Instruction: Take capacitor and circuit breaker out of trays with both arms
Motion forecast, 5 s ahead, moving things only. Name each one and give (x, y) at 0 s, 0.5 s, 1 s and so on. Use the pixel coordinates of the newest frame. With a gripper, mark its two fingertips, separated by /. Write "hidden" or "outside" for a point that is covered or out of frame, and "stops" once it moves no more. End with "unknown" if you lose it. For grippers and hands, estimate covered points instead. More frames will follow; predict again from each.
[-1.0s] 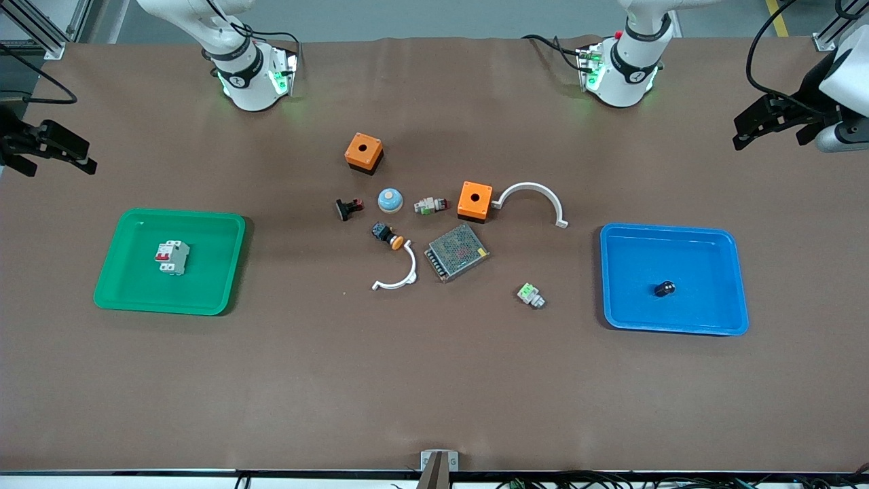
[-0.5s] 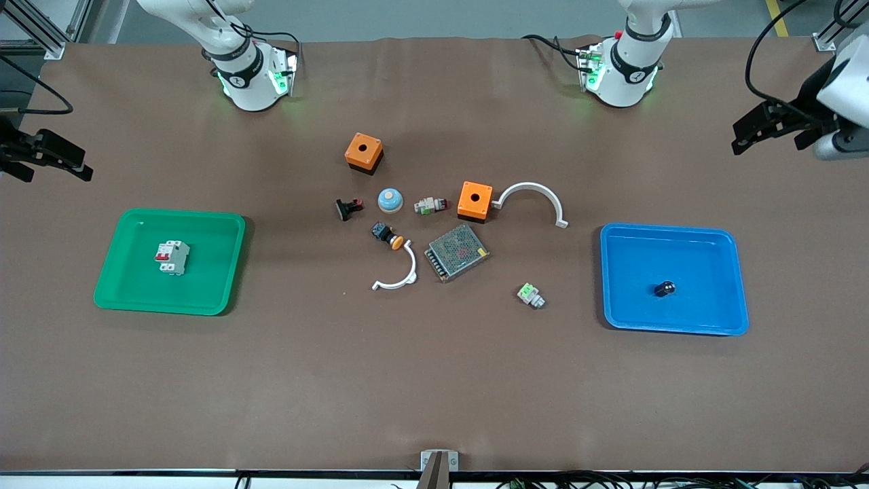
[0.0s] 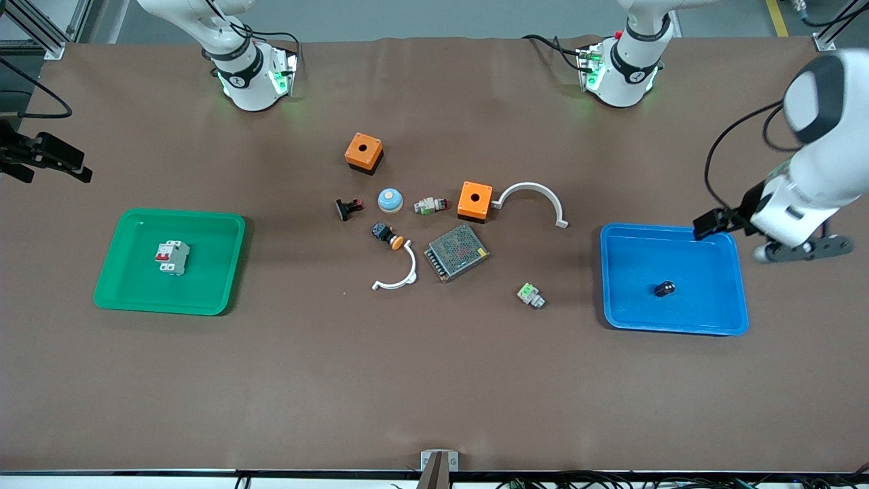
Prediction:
black cylindrical capacitor: (664, 288) (664, 288) (664, 288) (661, 287) (642, 282) (551, 251) (524, 240) stops
white and red circuit breaker: (171, 257) (171, 257) (171, 257) (171, 257) (171, 257) (174, 258) (223, 261) (300, 266) (344, 271) (357, 272) (359, 270)
robot's left gripper: (698, 235)/(744, 231) (679, 271)/(715, 264) (657, 289)/(685, 283) (659, 289)/(671, 287) (637, 287)/(650, 284) (546, 254)/(559, 250) (522, 239)/(534, 234) (518, 248)/(540, 237) (563, 279)/(597, 255) (649, 274)/(687, 246) (714, 221)/(764, 201)
robot's right gripper: (34, 178)/(87, 177) (43, 218)/(92, 220) (85, 258)/(122, 265) (139, 260)/(172, 265) (157, 253)/(188, 256) (168, 256)/(182, 256) (207, 259)/(222, 260) (306, 254)/(321, 257) (348, 262)/(362, 265) (359, 261)/(374, 263) (331, 264)/(367, 270)

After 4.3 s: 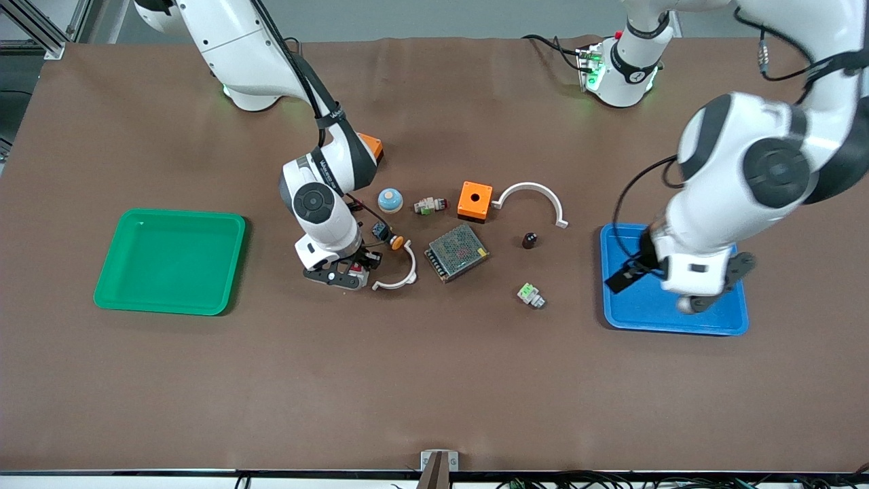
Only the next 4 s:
robot's left gripper: (613, 283)/(647, 255) (691, 245)/(735, 222) (750, 182)/(806, 165) (749, 144)/(804, 133) (723, 141)/(780, 134) (737, 140)/(794, 134) (741, 139)/(798, 133) stops
robot's right gripper: (357, 262)/(371, 265) (350, 258)/(375, 263) (277, 279)/(317, 282) (143, 267)/(188, 266) (73, 254)/(121, 253) (64, 246)/(114, 245) (64, 240)/(114, 239) (40, 227)/(89, 224) (44, 205)/(96, 202)

